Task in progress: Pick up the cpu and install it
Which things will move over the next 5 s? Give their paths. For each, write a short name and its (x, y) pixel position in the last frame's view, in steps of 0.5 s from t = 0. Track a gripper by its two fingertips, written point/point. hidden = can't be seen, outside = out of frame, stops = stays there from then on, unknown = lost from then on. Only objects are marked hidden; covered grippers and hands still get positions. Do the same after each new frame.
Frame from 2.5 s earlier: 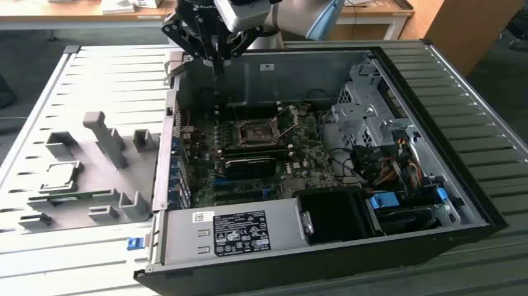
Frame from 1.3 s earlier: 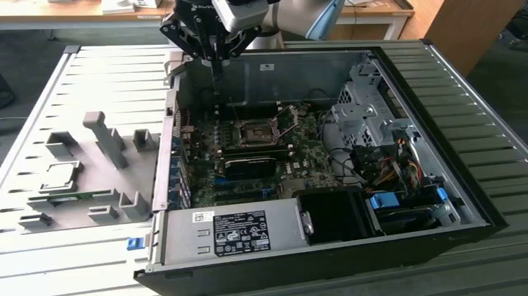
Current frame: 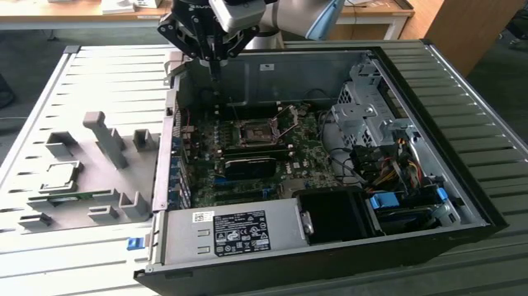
gripper: (218, 86)/(218, 86) (217, 86)/(217, 86) (216, 86)/(216, 86) (215, 87)/(215, 87) (214, 87)/(214, 87) (213, 87)/(212, 87) (211, 87)/(211, 87) stops

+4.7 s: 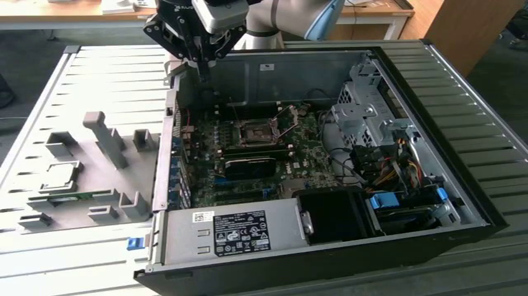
gripper: (208, 87)/(207, 87) (207, 87)/(207, 87) (207, 88)/(206, 88) (205, 88)/(205, 88) (202, 88)/(202, 88) (201, 89)/(200, 89) (200, 89)/(199, 89) stops

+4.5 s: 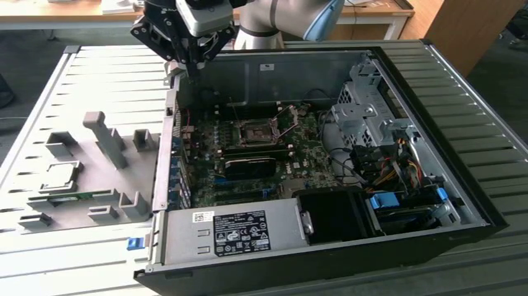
gripper: (197, 90)/(197, 90) (196, 90)/(196, 90) (193, 90)/(193, 90) (190, 91)/(190, 91) (187, 91)/(187, 91) (183, 92)/(183, 92) (178, 92)/(178, 92) (173, 93)/(172, 93) (167, 93)/(166, 93) (156, 94)/(156, 94) (145, 96)/(145, 96)

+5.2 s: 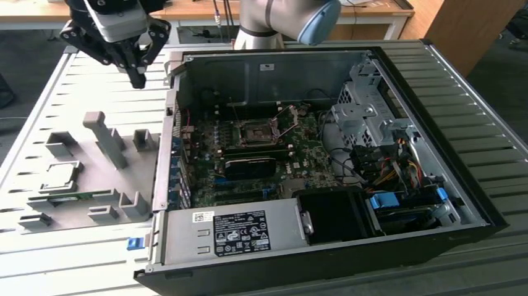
gripper: (142, 96)/(142, 96) (135, 97)/(135, 97) (129, 98)/(129, 98) (124, 98)/(124, 98) (120, 99)/(119, 99) (113, 99)/(112, 99) (103, 101)/(103, 101) (92, 100)/(92, 100) (86, 98)/(85, 98) (82, 100)/(81, 100) (80, 102)/(80, 102)

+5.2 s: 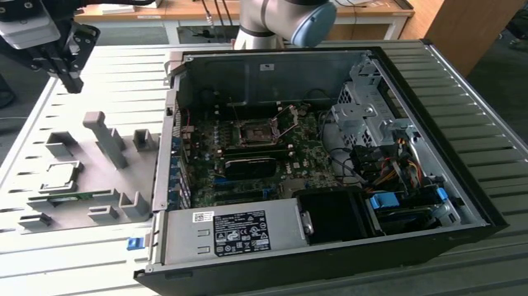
gripper: (79, 103)/(79, 103) (67, 105)/(67, 105) (55, 109)/(55, 109) (44, 112)/(44, 112) (31, 115)/(30, 115) (21, 118)/(20, 118) (16, 119)/(15, 120) (12, 121)/(12, 121) stops

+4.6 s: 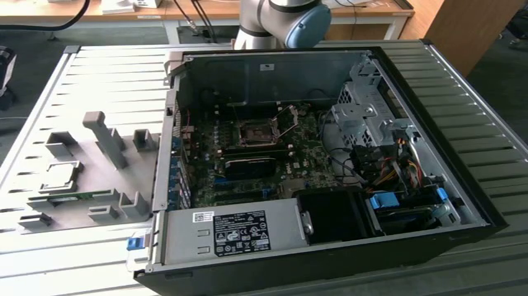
gripper: (10, 123)/(10, 123) (11, 124)/(11, 124) (13, 128)/(13, 128) (18, 134)/(12, 134) (24, 137)/(13, 138) (31, 140)/(13, 141) (36, 146)/(11, 148) (40, 150)/(13, 153) (47, 153)/(12, 156) (54, 154)/(9, 158) (57, 155)/(12, 159)

